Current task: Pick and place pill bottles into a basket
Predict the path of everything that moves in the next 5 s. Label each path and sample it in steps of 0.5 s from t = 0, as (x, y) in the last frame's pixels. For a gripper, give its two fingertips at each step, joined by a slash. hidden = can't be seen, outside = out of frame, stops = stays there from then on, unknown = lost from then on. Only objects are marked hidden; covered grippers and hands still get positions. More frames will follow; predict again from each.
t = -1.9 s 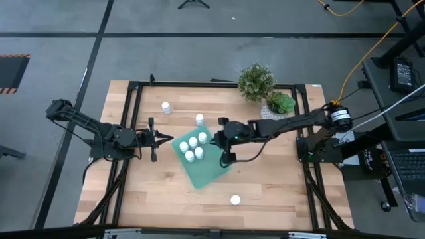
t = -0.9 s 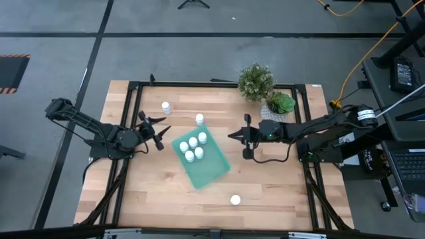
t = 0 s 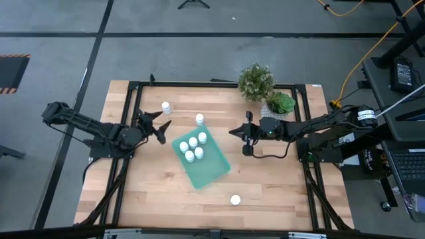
white pill bottle: (166, 108) (166, 108) hidden hidden hidden hidden hidden hidden hidden hidden (176, 121)
robot's left gripper: (163, 112)/(171, 121) (162, 109)/(171, 116) (162, 107)/(172, 113) (162, 105)/(172, 111) (159, 102)/(169, 107) (161, 103)/(171, 109) (162, 104)/(171, 109) (161, 104)/(170, 109) (163, 105)/(168, 109) (164, 106)/(169, 110) (170, 109)/(173, 114)

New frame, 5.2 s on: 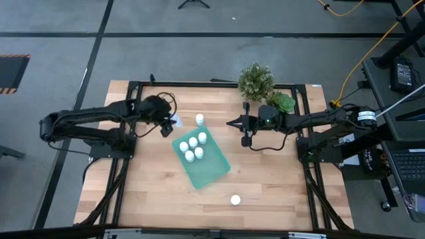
white pill bottle: (176, 121) (184, 129) (199, 133) (206, 141) (208, 144) stops
robot's left gripper: (173, 116)/(175, 121) (182, 121)/(184, 127) (198, 132)/(199, 138) (205, 138)/(206, 145) stops

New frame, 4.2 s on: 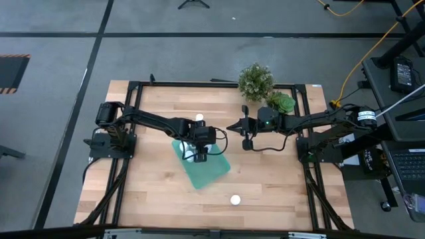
robot's left gripper: (207, 141)/(207, 149) (208, 141)/(208, 149) (206, 137)/(206, 145) (196, 134)/(196, 134) (185, 134)/(185, 134) (185, 126)/(185, 126) (186, 121)/(186, 122) stops
robot's right gripper: (227, 129)/(227, 129) (227, 129)/(227, 129) (227, 129)/(227, 129) (228, 132)/(228, 132) (229, 145)/(229, 144) (229, 152)/(229, 151) (234, 169)/(234, 168) (241, 187)/(241, 186) (241, 210)/(241, 209) (239, 209)/(239, 208) (241, 205)/(237, 196)

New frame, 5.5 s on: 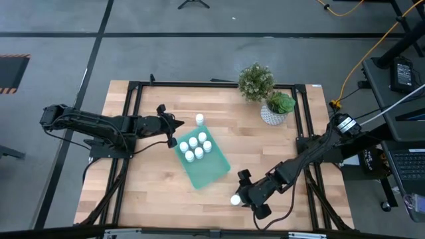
white pill bottle: (235, 200) (235, 200) (235, 200) (235, 200) (235, 200) (236, 198) (238, 188) (236, 169) (229, 163) (219, 159) (215, 155)
robot's right gripper: (243, 206)/(237, 194) (240, 205)/(235, 193) (237, 207)/(233, 195) (237, 207)/(232, 195) (236, 207)/(231, 196) (236, 204)/(233, 198) (239, 193)/(235, 186) (237, 175)/(233, 168) (230, 169)/(226, 163) (220, 165)/(216, 159) (214, 159)/(211, 153)

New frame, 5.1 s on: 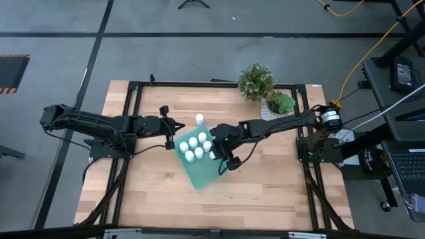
robot's right gripper: (214, 160)/(211, 153) (214, 159)/(211, 152) (214, 160)/(211, 153) (214, 158)/(211, 152) (214, 159)/(212, 153) (214, 160)/(212, 153) (214, 160)/(212, 153) (214, 161)/(211, 153) (214, 161)/(210, 152) (214, 157)/(210, 149) (221, 138)/(221, 138)

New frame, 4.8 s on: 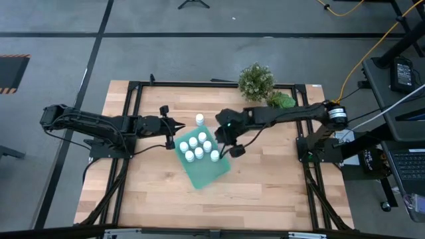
white pill bottle: (200, 119) (200, 119) (200, 119) (200, 119) (200, 119) (200, 119) (200, 119) (200, 119) (200, 119) (199, 119) (193, 114)
robot's left gripper: (185, 125)/(185, 126) (186, 120)/(187, 126) (184, 115)/(188, 127) (184, 116)/(189, 127) (195, 110)/(197, 122) (201, 107)/(202, 118) (200, 112)/(202, 122) (200, 113)/(201, 124) (200, 114)/(201, 123) (200, 115)/(201, 121) (195, 111)/(196, 117)
robot's right gripper: (218, 144)/(217, 141) (228, 133)/(228, 133) (233, 131)/(233, 131) (234, 133)/(234, 132) (233, 131)/(233, 131) (234, 133)/(234, 133) stops

